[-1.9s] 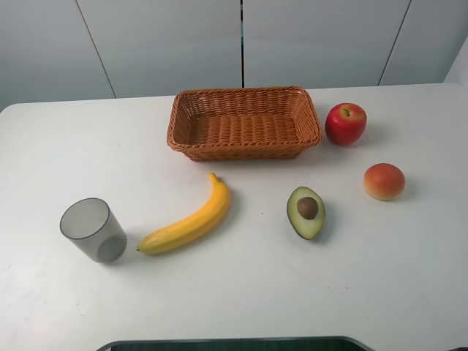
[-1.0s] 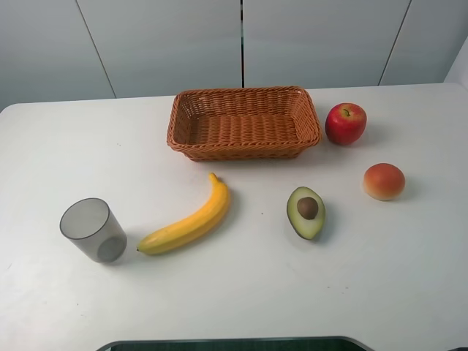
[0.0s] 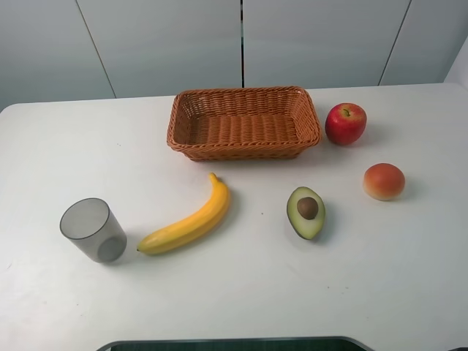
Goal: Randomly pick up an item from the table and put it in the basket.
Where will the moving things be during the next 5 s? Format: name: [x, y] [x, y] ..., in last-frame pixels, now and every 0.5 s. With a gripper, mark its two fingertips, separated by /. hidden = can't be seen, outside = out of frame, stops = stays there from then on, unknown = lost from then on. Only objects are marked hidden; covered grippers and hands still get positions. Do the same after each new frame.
yellow banana: [193, 222] [193, 222] [193, 222] [193, 222] [193, 222] [193, 222] [193, 222] [193, 222] [197, 226] [203, 234] [207, 237]
black robot gripper: outside outside outside [367, 175]/[375, 186] [286, 219]/[305, 222] [234, 208]/[273, 211] [182, 198]/[240, 199] [176, 212]/[235, 215] [187, 222]/[230, 225] [198, 227]/[224, 229] [202, 229]/[226, 230]

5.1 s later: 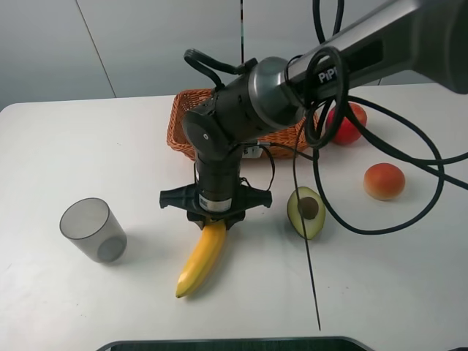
yellow banana: [208, 238] [221, 213] [252, 151] [281, 93] [246, 92] [250, 107] [249, 108] [243, 116] stops
black robot gripper: [203, 230]/[227, 230] [210, 209]/[236, 195] [244, 162]/[256, 146] [275, 117]/[274, 100] [249, 121]/[249, 103] [252, 134]/[251, 115] [252, 131]/[251, 111] [250, 125]/[247, 95] [253, 101]/[272, 70] [312, 99]/[369, 80] outside

